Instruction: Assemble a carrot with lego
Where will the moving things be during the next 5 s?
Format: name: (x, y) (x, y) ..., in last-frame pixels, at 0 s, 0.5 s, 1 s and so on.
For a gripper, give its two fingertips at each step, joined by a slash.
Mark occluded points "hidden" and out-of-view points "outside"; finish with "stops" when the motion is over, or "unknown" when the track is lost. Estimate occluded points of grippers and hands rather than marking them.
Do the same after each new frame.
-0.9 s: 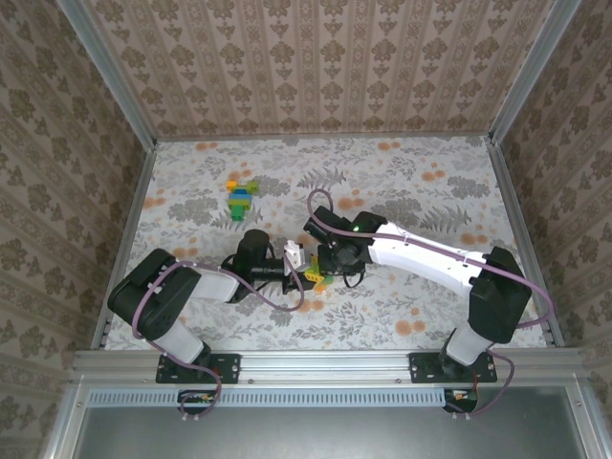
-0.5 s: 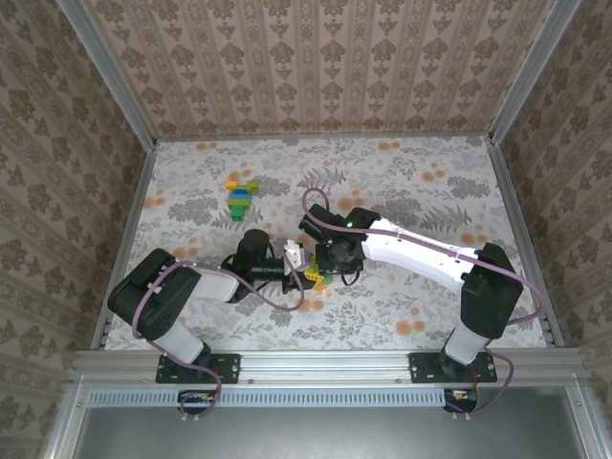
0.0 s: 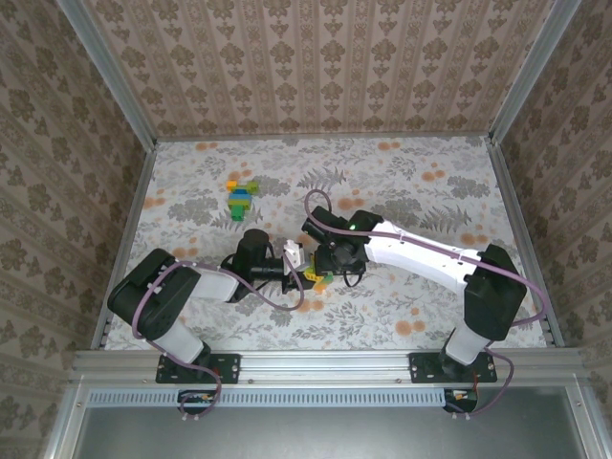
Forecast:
green lego carrot with orange tip: (318, 273) (320, 269) (320, 256) (304, 233) (291, 211) (288, 203) stops
robot's left gripper: (320, 267)/(322, 278) (321, 265)/(322, 276) (317, 256)/(319, 265) (306, 219)/(311, 225) (288, 203)/(296, 205) (288, 196)/(295, 197) (286, 197)/(293, 196) (283, 195)/(291, 193) (280, 192)/(290, 190) (270, 192)/(280, 190) (233, 195)/(259, 197)
robot's right gripper: (323, 270)/(346, 269) (324, 260)/(350, 259) (354, 240)/(380, 240) (366, 245)/(392, 243) (366, 244)/(390, 241) (360, 246)/(383, 243) (360, 247)/(382, 244) (359, 249)/(381, 246) (357, 248)/(379, 246) (357, 249)/(379, 246) (368, 238)/(397, 235)

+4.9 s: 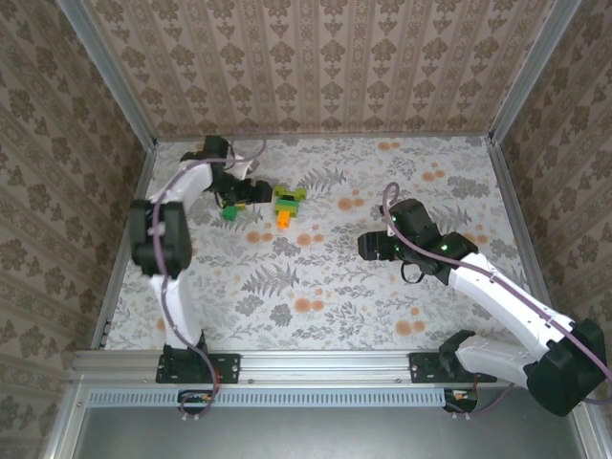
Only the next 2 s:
robot's left gripper: (250, 203)/(270, 201) (184, 222)/(219, 223) (182, 228)/(214, 225) (185, 220)/(218, 219) (187, 220)/(219, 220)
robot's right gripper: (363, 243)/(389, 240) (390, 228)/(423, 226) (414, 225)/(448, 226) (407, 217)/(442, 216) (409, 211)/(442, 210)

